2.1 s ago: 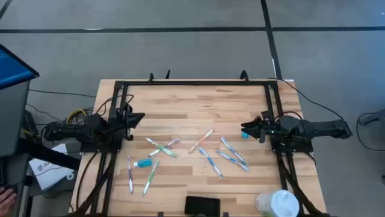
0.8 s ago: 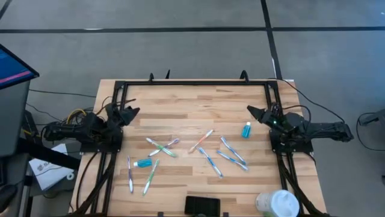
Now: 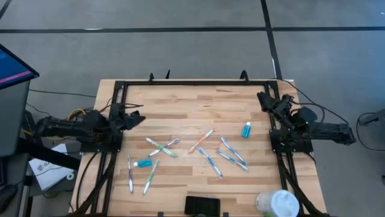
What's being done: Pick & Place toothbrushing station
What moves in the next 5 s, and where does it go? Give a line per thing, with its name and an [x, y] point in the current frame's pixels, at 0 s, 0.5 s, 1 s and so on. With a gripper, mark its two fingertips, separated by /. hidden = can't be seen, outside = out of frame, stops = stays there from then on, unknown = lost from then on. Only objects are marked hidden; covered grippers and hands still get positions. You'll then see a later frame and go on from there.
small blue mouthwash bottle: [246, 130] [246, 130] [246, 130] [246, 130] [246, 130] [246, 130] [246, 130] [245, 130] [240, 131] [222, 131] [208, 137]
robot's left gripper: [147, 119]/[147, 119] [160, 131]/[160, 131] [160, 132]/[160, 132] [160, 131]/[160, 131] [159, 135]/[159, 135] [159, 135]/[159, 135] [159, 135]/[159, 135] [159, 135]/[159, 135] [159, 135]/[159, 135] [161, 138]/[161, 138] [175, 151]/[175, 151]
robot's right gripper: [260, 92]/[257, 93] [248, 106]/[249, 107] [252, 123]/[256, 125] [246, 120]/[253, 122] [245, 129]/[253, 131] [241, 130]/[250, 132] [240, 133]/[250, 134] [243, 133]/[248, 133] [238, 134]/[242, 133] [219, 134]/[223, 133] [207, 142]/[210, 140]

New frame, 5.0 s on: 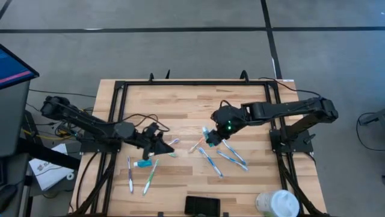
small blue mouthwash bottle: [208, 137] [210, 157] [210, 167] [209, 175] [205, 178] [204, 177] [204, 174] [203, 172] [203, 170] stops
robot's left gripper: [175, 151]/[175, 151] [186, 159]/[186, 159] [185, 166]/[186, 166] [193, 157]/[192, 161] [194, 158]/[192, 162] [191, 165]/[189, 169] [195, 165]/[194, 169] [196, 164]/[194, 167] [197, 162]/[194, 165] stops
robot's right gripper: [207, 142]/[210, 140] [209, 162]/[211, 159] [212, 171]/[214, 166] [212, 184]/[212, 178] [206, 188]/[206, 185] [204, 180]/[204, 177] [204, 179]/[204, 176] [203, 177]/[204, 174] [203, 175]/[203, 172] stops

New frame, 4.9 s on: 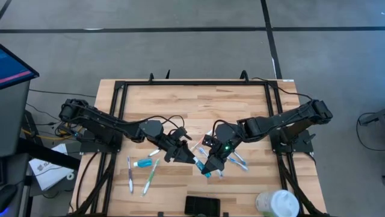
small blue mouthwash bottle: [202, 168] [202, 167] [202, 166] [202, 167] [202, 167] [202, 167] [202, 166] [202, 167] [203, 167] [201, 171] [195, 164]
robot's left gripper: [197, 160]/[195, 162] [197, 160]/[196, 162] [198, 159]/[196, 162] [197, 159]/[196, 163] [198, 157]/[196, 160] [198, 158]/[196, 161] [198, 158]/[197, 161] [198, 158]/[197, 160] [199, 156]/[197, 160] [191, 146]/[183, 155] [185, 147]/[177, 158]
robot's right gripper: [202, 173]/[203, 170] [202, 172]/[203, 170] [202, 172]/[203, 169] [202, 172]/[204, 170] [202, 172]/[203, 170] [202, 172]/[203, 169] [202, 172]/[203, 169] [202, 172]/[203, 169] [203, 173]/[204, 171] [203, 176]/[202, 176] [194, 168]/[195, 169]

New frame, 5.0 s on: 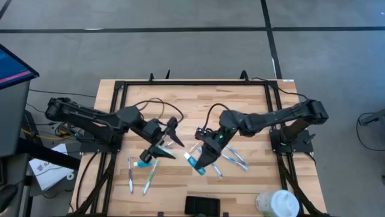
small blue mouthwash bottle: [195, 164] [188, 166] [185, 165] [183, 162] [183, 162] [183, 162] [183, 163] [179, 168] [177, 183] [184, 191] [190, 199]
robot's left gripper: [185, 147]/[177, 158] [186, 154]/[177, 165] [185, 159]/[176, 169] [184, 160]/[177, 169] [184, 161]/[177, 168] [184, 161]/[177, 168] [182, 163]/[179, 166] [179, 166]/[176, 170] [177, 180]/[175, 184] [195, 202]/[193, 207] [198, 208]/[197, 213]
robot's right gripper: [194, 168]/[195, 169] [187, 174]/[188, 175] [183, 166]/[184, 168] [182, 163]/[183, 165] [182, 163]/[183, 165] [183, 164]/[183, 166] [183, 164]/[183, 166] [183, 159]/[182, 162] [188, 159]/[189, 159] [212, 168]/[212, 165] [224, 182]/[225, 176]

